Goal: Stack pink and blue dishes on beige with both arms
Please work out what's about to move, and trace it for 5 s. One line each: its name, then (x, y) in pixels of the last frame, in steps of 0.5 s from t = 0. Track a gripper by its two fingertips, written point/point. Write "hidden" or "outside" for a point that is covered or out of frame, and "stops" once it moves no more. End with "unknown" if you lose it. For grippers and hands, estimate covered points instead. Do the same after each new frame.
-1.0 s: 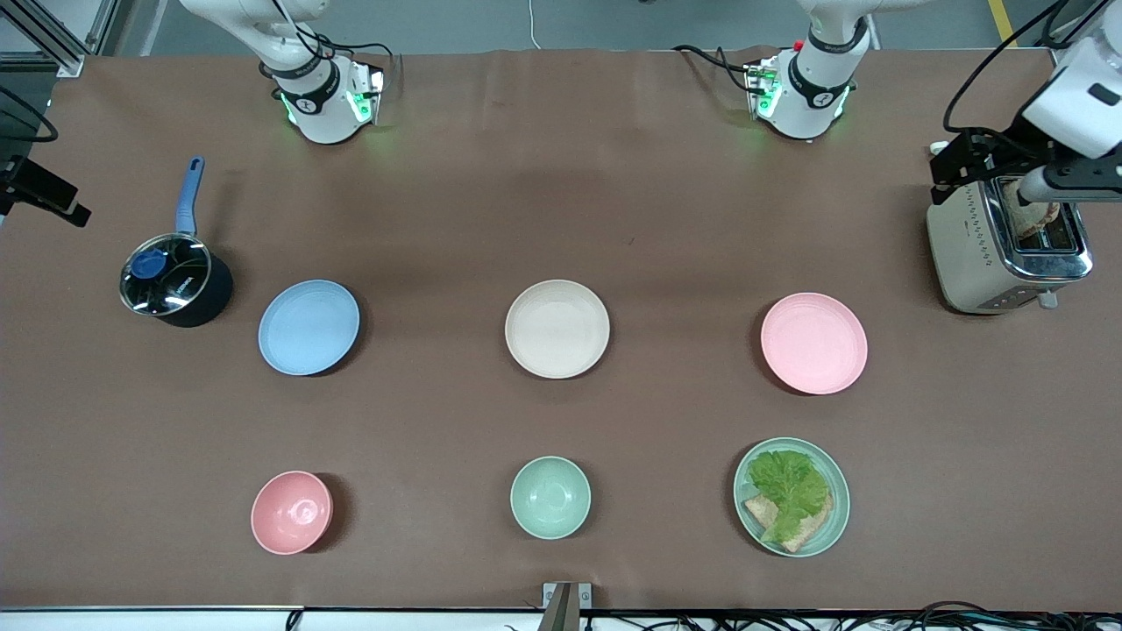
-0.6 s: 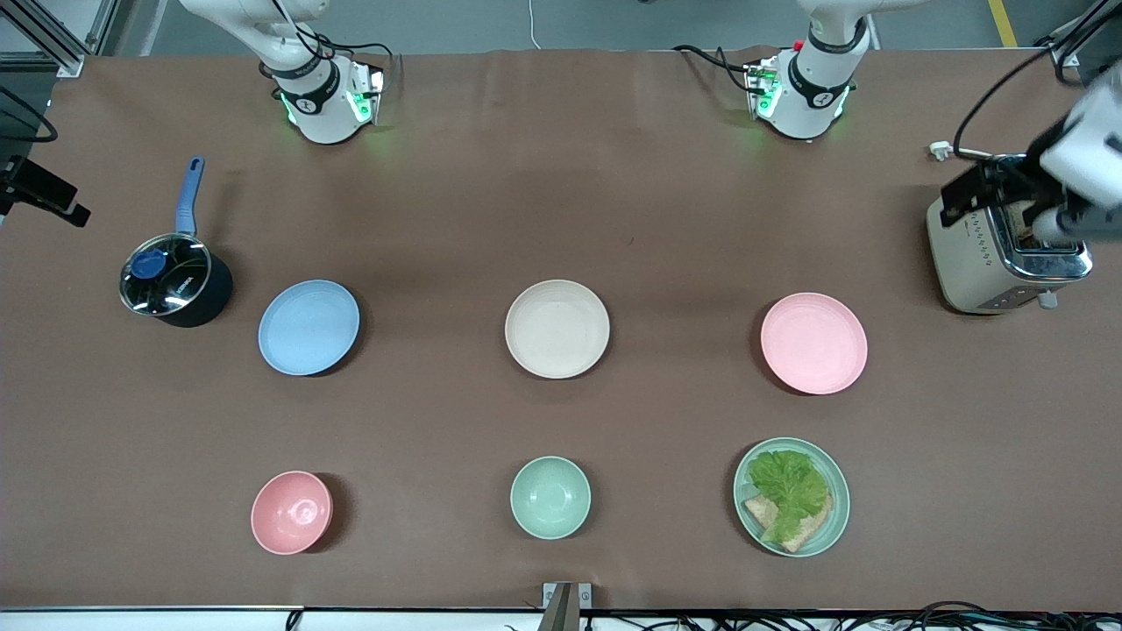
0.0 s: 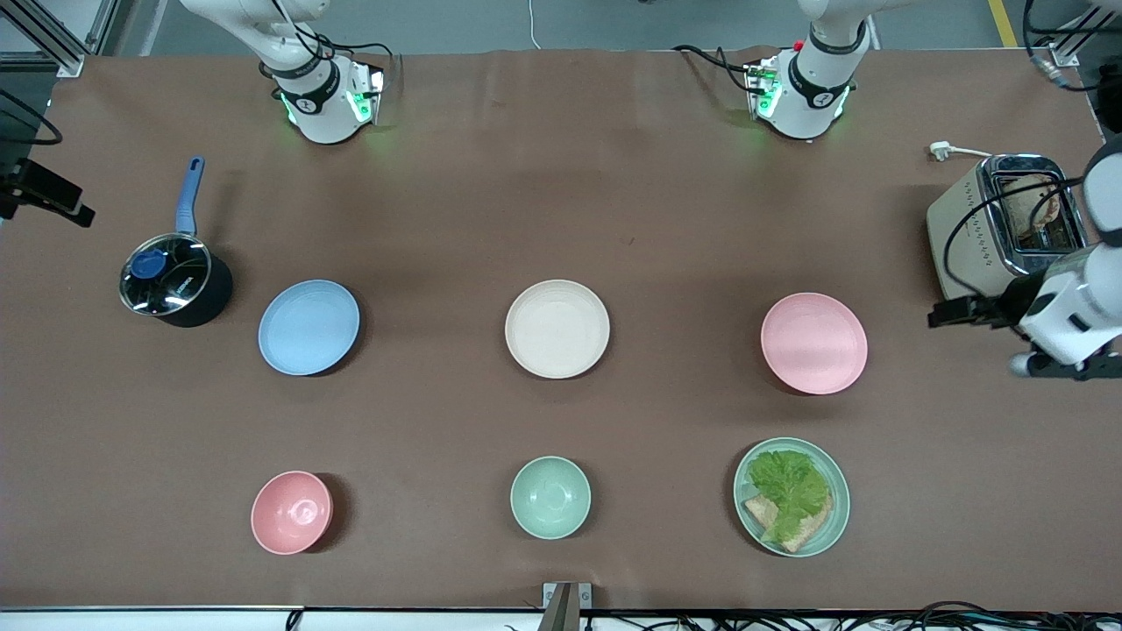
pink plate: (813, 344) (813, 344) (813, 344) (809, 348) (733, 341) (635, 330) (579, 321) (559, 325) stops
blue plate: (309, 328) (309, 328) (309, 328) (309, 328) (313, 328) (319, 329) (294, 324) (360, 329) (466, 325) (531, 314) (554, 314)
robot's left gripper: (930, 323)/(986, 324) (873, 353)/(918, 359) (856, 357)/(883, 363) (855, 357)/(858, 358) (835, 359)/(838, 359) (687, 335)/(691, 335) (617, 316)/(620, 316) (603, 322)/(607, 322) (612, 347)/(642, 348) (745, 390)/(804, 386) (924, 287)/(1006, 286)
robot's right gripper: (21, 216)/(92, 222) (121, 318)/(177, 313) (181, 352)/(223, 339) (243, 346)/(272, 334) (261, 342)/(281, 334) (276, 340)/(279, 339) (247, 330)/(249, 329) (296, 326)/(299, 326) (417, 318)/(420, 319) (491, 302)/(494, 303) (509, 307)/(511, 307)

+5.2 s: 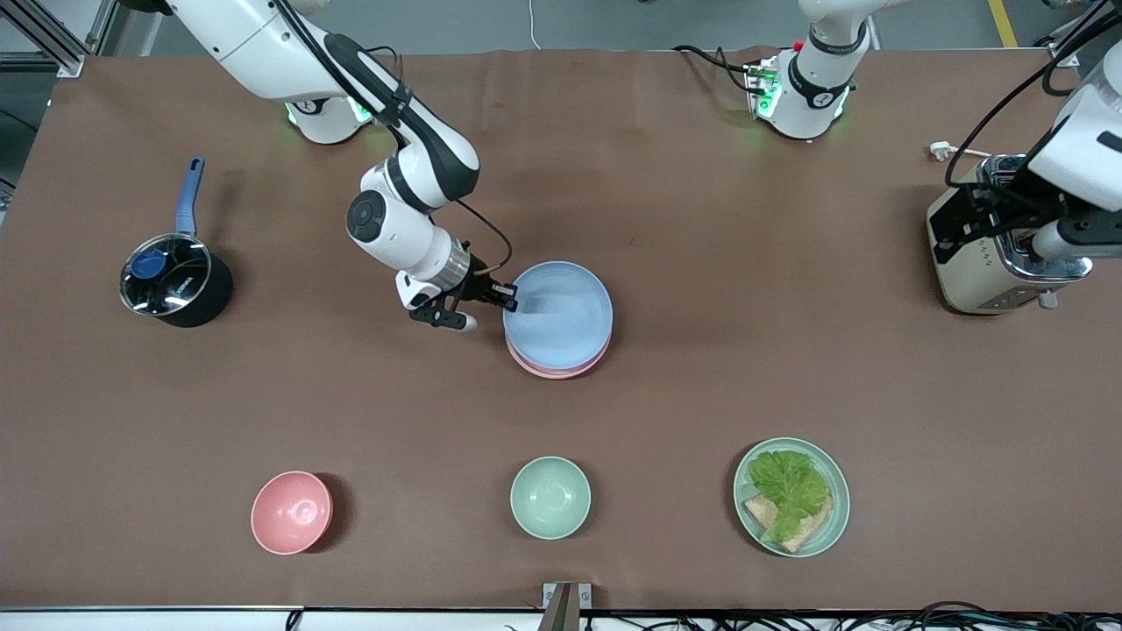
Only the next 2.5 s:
robot's left gripper: (941, 257)/(1025, 255) (938, 216)/(1019, 215) (968, 192)/(1050, 190) (968, 192)/(1050, 187) (975, 195)/(1057, 190) (974, 204)/(1055, 199)
robot's right gripper: (511, 307)/(514, 307) (505, 311)/(523, 315) (444, 320)/(485, 324) (269, 300)/(319, 313) (65, 248)/(124, 262) (17, 207)/(85, 217)

